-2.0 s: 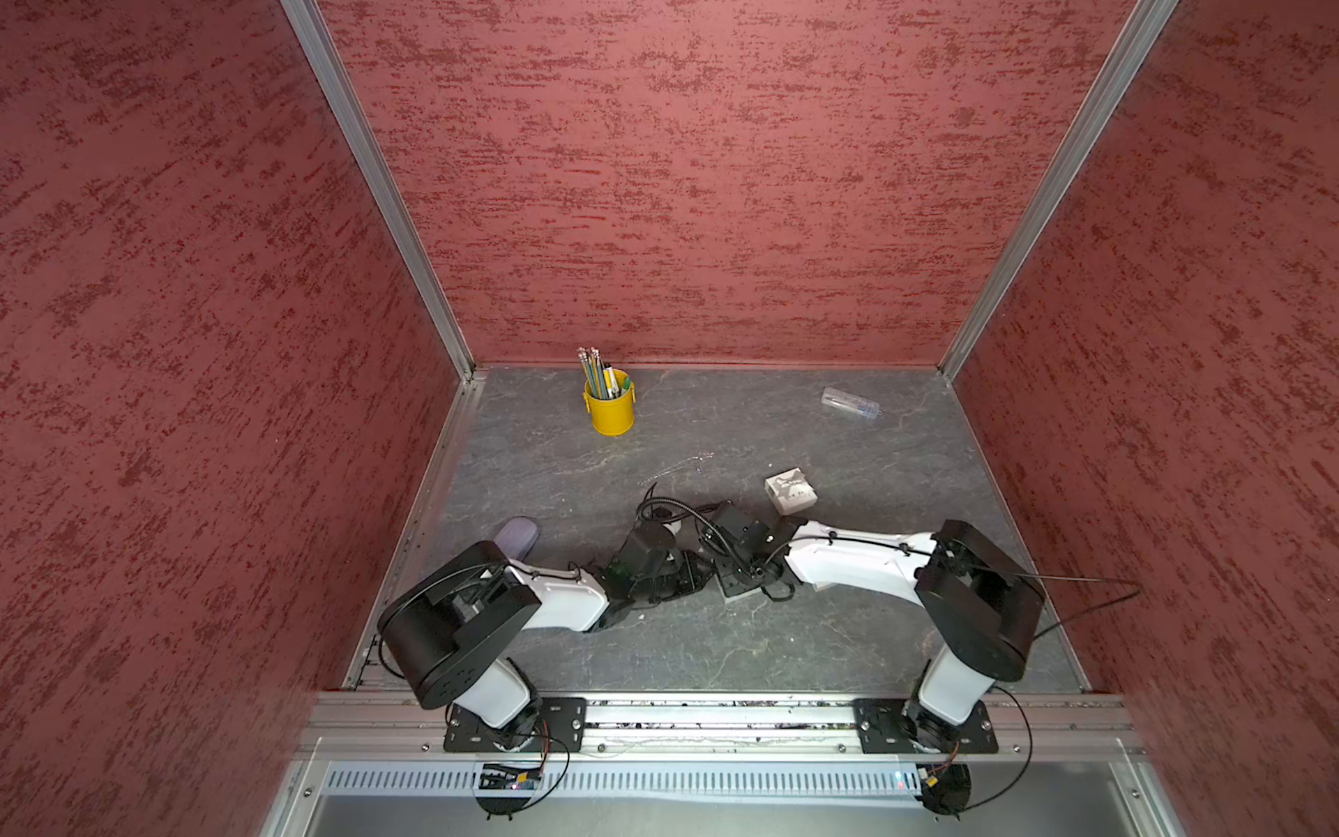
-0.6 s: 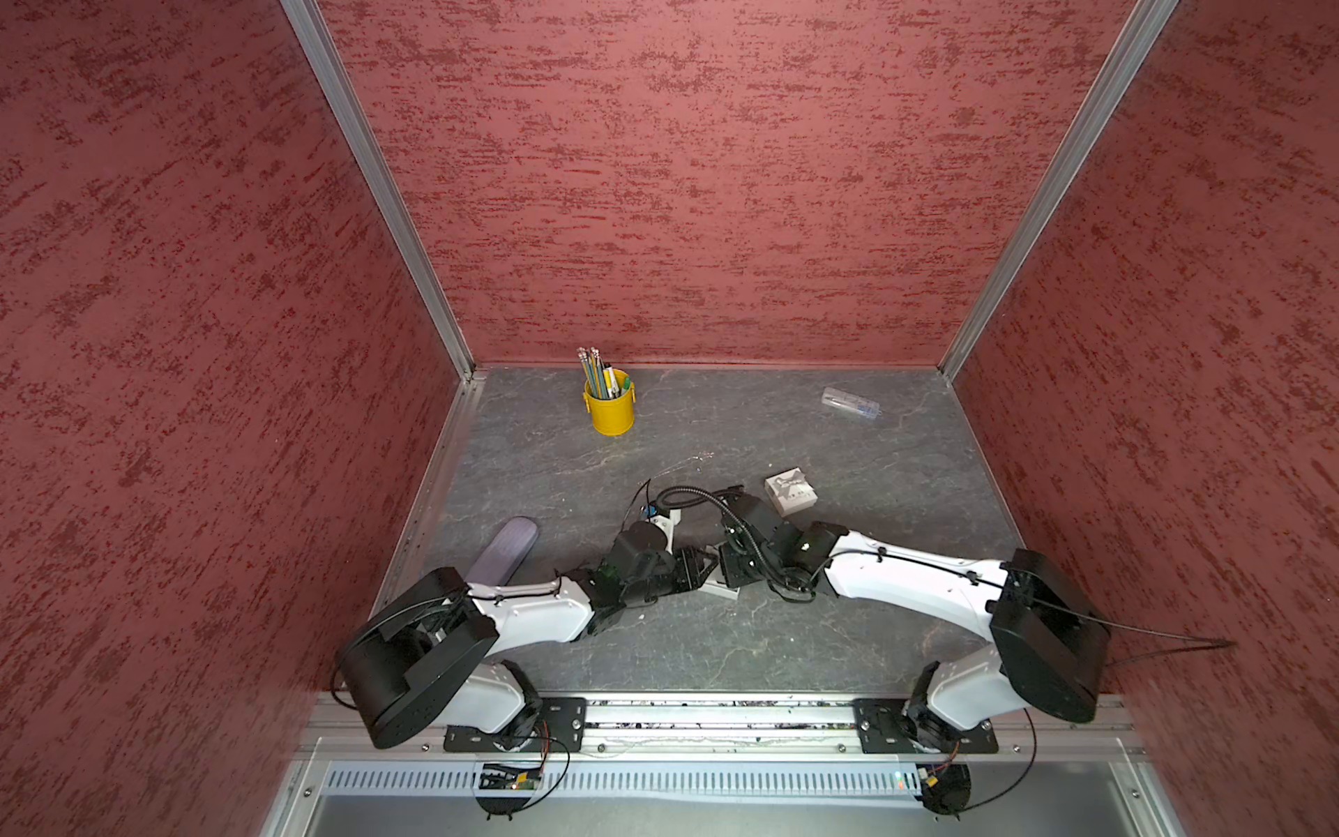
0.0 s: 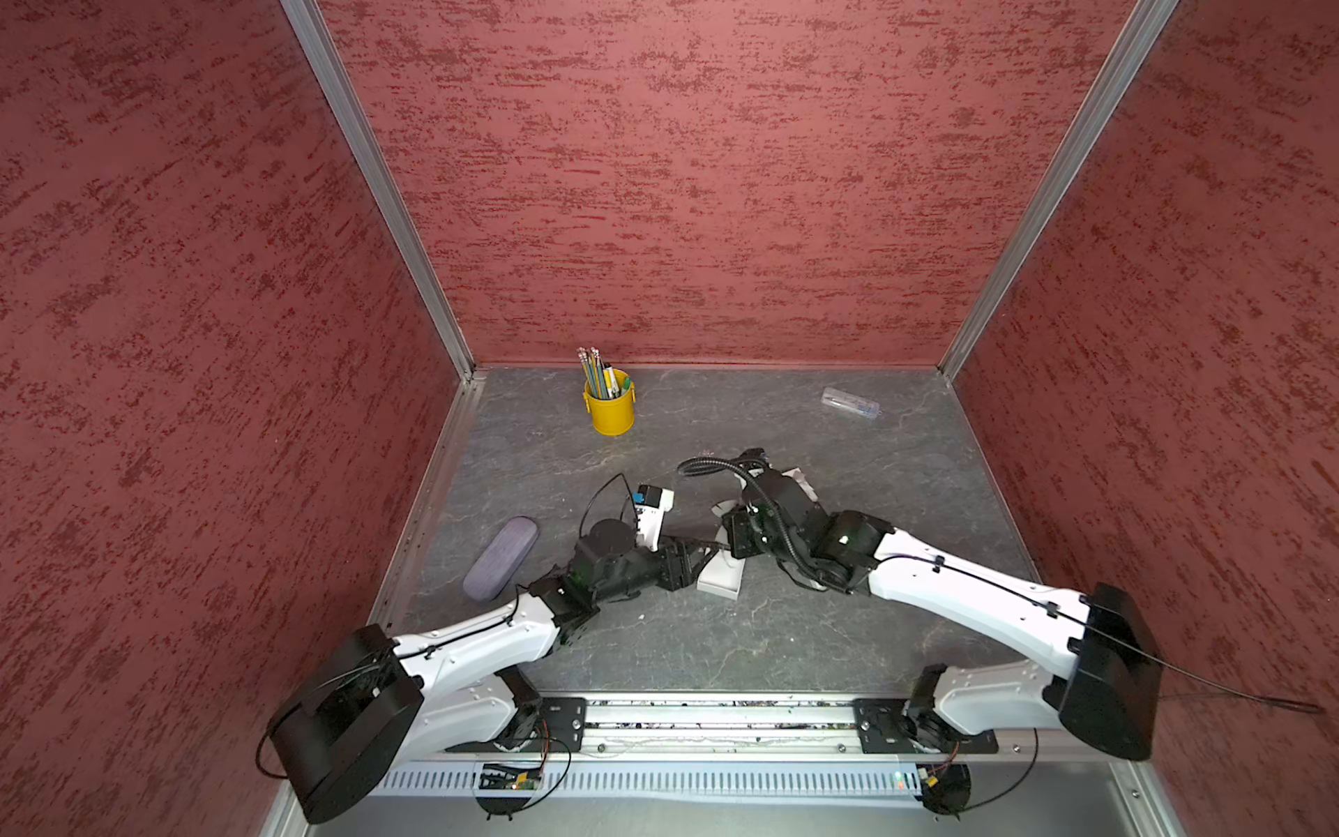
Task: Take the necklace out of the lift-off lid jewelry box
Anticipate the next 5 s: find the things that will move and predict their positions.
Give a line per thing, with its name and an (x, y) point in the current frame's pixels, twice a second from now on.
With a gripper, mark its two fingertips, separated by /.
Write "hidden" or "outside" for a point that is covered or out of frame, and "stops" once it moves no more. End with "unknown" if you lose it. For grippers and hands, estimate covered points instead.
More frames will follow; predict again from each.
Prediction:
gray square insert pad: (724, 527) (724, 511) (726, 504) (728, 498) (730, 491) (732, 493) (722, 479) (715, 470) (710, 467) (701, 478) (693, 490)
thin silver necklace: hidden hidden hidden hidden hidden (733, 496) (725, 488) (719, 480) (715, 472) (712, 466) (709, 460)
robot's left gripper: (698, 543)/(716, 547) (718, 520)/(730, 526) (728, 518)/(736, 523) (731, 521)/(736, 525) (733, 511)/(733, 511) (717, 508)/(717, 508) (703, 490)/(703, 490) (699, 485)/(699, 485) (695, 480)/(695, 480) (686, 477)/(686, 477) (673, 502)/(673, 502)
robot's right gripper: (723, 520)/(732, 519) (726, 504)/(735, 503) (730, 505)/(739, 503) (731, 504)/(740, 503) (722, 493)/(749, 488) (737, 498)/(768, 490) (732, 517)/(762, 506) (711, 516)/(740, 501) (702, 502)/(724, 489) (724, 487)/(725, 486) (728, 446)/(729, 446)

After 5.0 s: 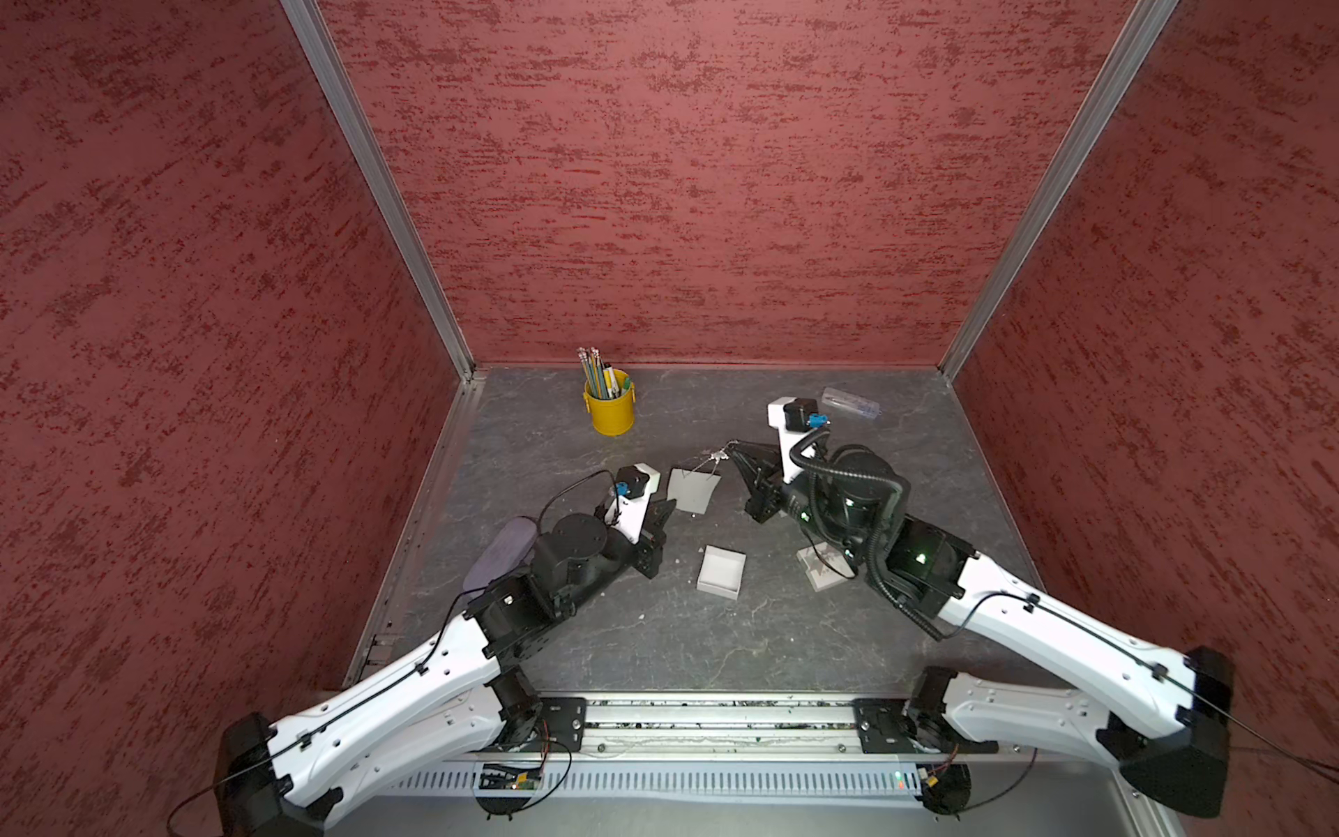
gray square insert pad: (693, 490) (672, 512) (662, 531) (625, 522) (597, 512) (614, 516) (639, 511) (659, 498) (683, 486) (693, 487) (731, 528)
thin silver necklace: (709, 460) (700, 456) (704, 453) (705, 457) (652, 495) (660, 499) stops
robot's left gripper: (673, 502)/(673, 502) (658, 531)/(658, 531) (645, 546)/(645, 546) (618, 543)/(619, 543) (584, 532)/(584, 532) (603, 538)/(603, 538) (631, 535)/(631, 535) (647, 519)/(647, 519) (672, 500)/(672, 500) (679, 502)/(680, 503) (667, 519)/(682, 523)
robot's right gripper: (728, 446)/(729, 446) (729, 413)/(731, 412) (734, 405)/(735, 405) (721, 390)/(722, 390) (627, 471)/(628, 471) (658, 487)/(659, 487) (705, 480)/(716, 479) (720, 457)/(743, 452) (702, 480)/(714, 471) (701, 485)/(702, 485) (741, 522)/(742, 523)

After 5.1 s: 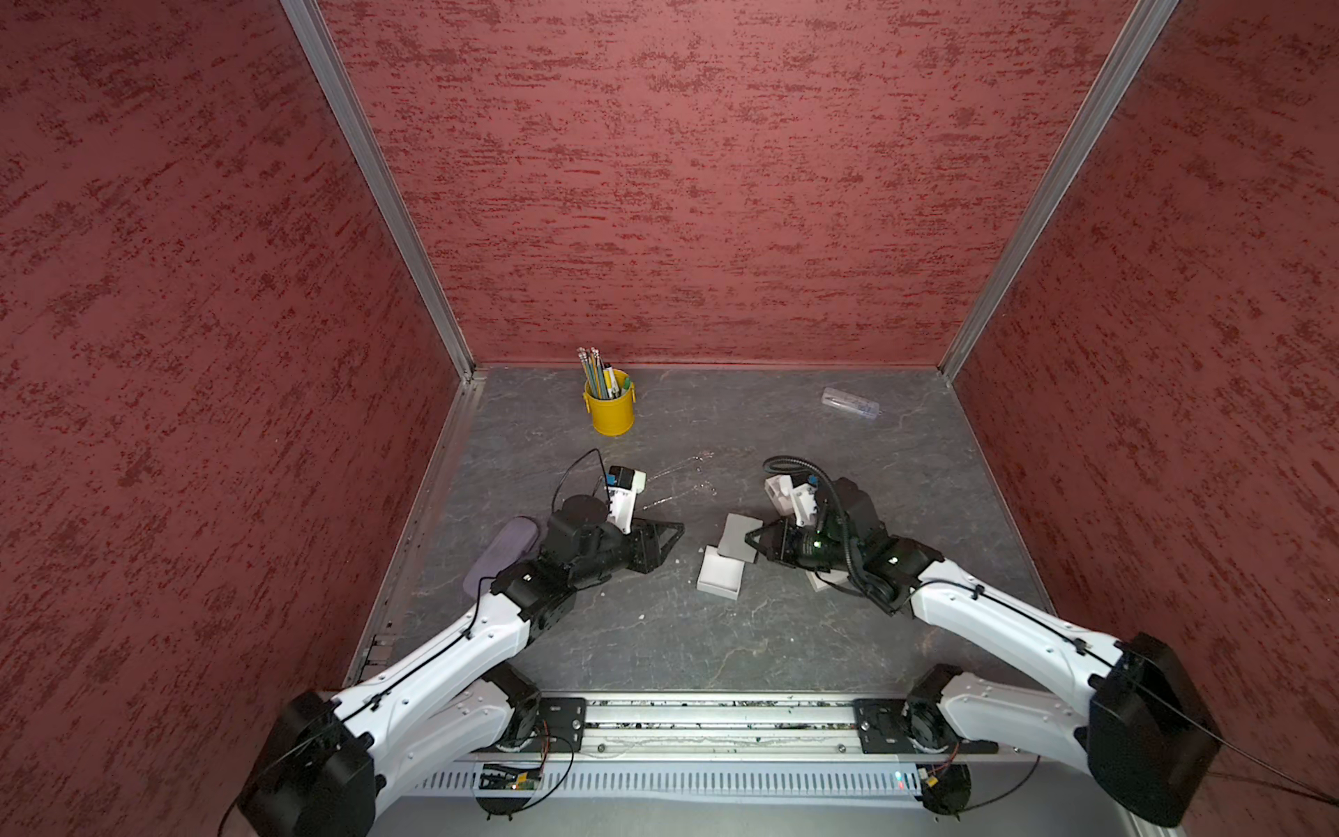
gray square insert pad: (741, 538) (734, 565) (724, 565) (709, 567) (708, 569) (718, 569) stops
robot's left gripper: (666, 525)/(682, 528) (671, 542)/(685, 541) (681, 556)/(692, 554) (690, 564)/(698, 562) stops
robot's right gripper: (745, 539)/(746, 539) (739, 564)/(740, 565) (730, 564)/(731, 565) (716, 571)/(716, 571) (711, 568)/(715, 568) (711, 548)/(734, 551) (720, 547)/(733, 548) (722, 557)/(730, 557) (721, 547)/(738, 547) (724, 571)/(730, 570) (723, 570)/(732, 569)

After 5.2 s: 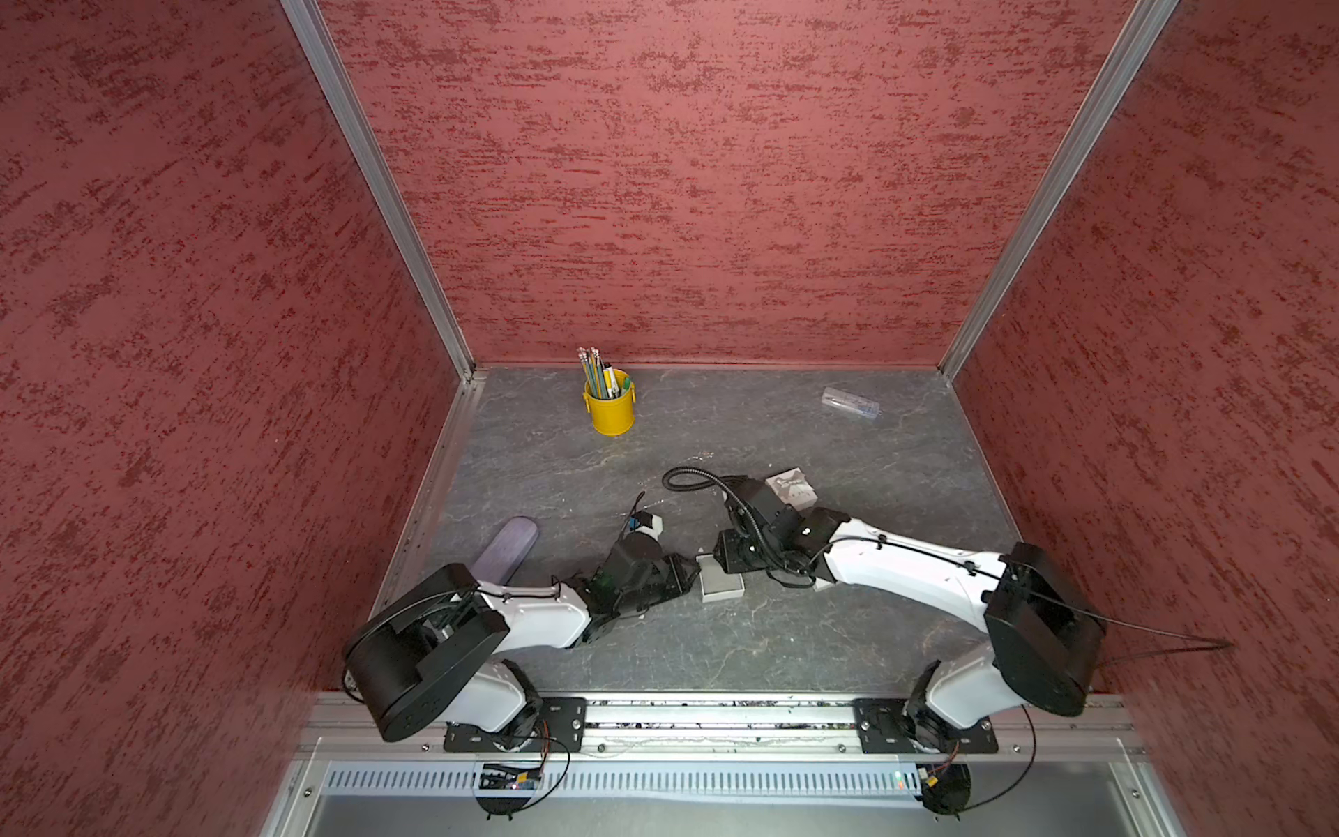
white box lid with bow: (824, 563) hidden hidden (824, 563) (824, 563) (824, 563) (818, 563) (811, 563) (794, 562) (775, 562) (755, 561)
robot's left gripper: (686, 573)/(699, 568) (685, 572)/(698, 568) (682, 571)/(694, 566) (684, 555)/(700, 551) (730, 544)/(754, 543) (725, 553)/(749, 552) (724, 552)/(748, 551) (719, 555)/(742, 554) (710, 554)/(734, 552) (669, 563)/(689, 558) (681, 582)/(692, 578)
robot's right gripper: (715, 554)/(733, 552) (711, 560)/(732, 556) (711, 560)/(728, 557) (723, 524)/(766, 517) (821, 537)/(870, 551) (803, 546)/(845, 559) (784, 551)/(827, 558) (782, 558)/(826, 558) (790, 565)/(828, 564) (763, 544)/(797, 541) (730, 563)/(762, 556)

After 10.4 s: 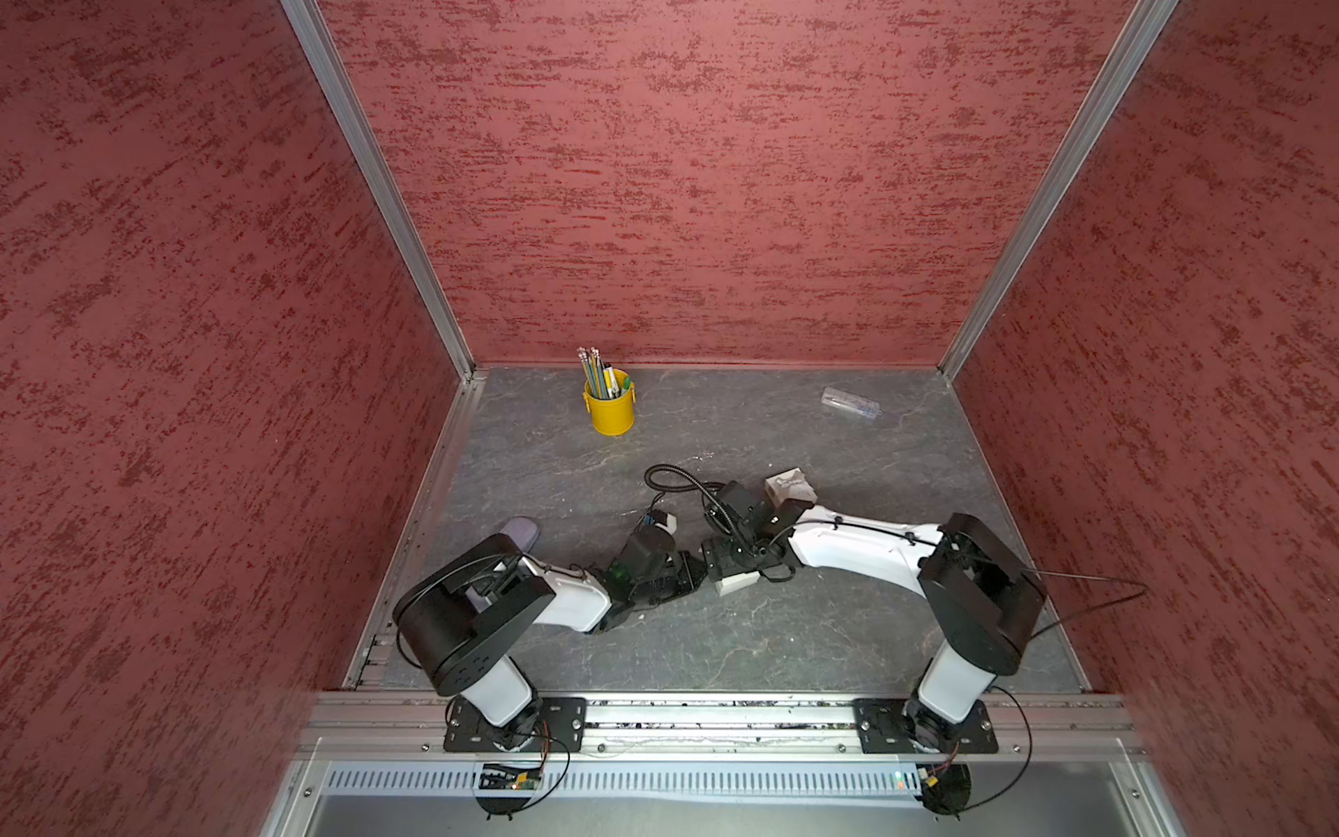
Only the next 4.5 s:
robot's left gripper: (703, 572)/(708, 570) (703, 564)/(710, 561) (698, 586)/(701, 585) (717, 587)/(719, 587) (722, 587)/(724, 586) (712, 573)/(719, 570) (715, 564)/(726, 561) (709, 552)/(725, 548) (617, 465)/(652, 459) (516, 488)/(566, 481)
robot's right gripper: (706, 566)/(747, 556) (708, 547)/(752, 539) (728, 560)/(770, 555) (728, 565)/(764, 561) (732, 573)/(761, 570) (733, 572)/(767, 570) (740, 568)/(760, 567) (737, 555)/(764, 553) (797, 447)/(852, 451) (879, 463)/(937, 478)

